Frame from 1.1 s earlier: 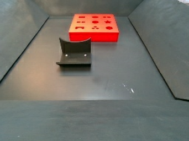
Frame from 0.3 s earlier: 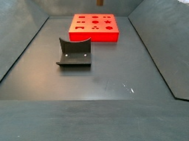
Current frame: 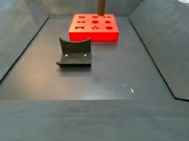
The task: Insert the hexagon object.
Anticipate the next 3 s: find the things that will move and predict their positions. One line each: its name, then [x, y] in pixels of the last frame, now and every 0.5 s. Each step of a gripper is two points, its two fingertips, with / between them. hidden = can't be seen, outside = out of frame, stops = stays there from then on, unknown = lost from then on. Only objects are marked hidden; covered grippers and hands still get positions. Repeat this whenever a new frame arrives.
brown hexagonal peg: [102, 4] [109, 11] [112, 13] [111, 17] [113, 17] [112, 20] [112, 21]
robot gripper: outside [104, 8]/[113, 8] [108, 10]/[117, 11] [107, 14]/[116, 14] [109, 14]/[117, 14] [108, 17]/[117, 17] [108, 18]/[117, 19]

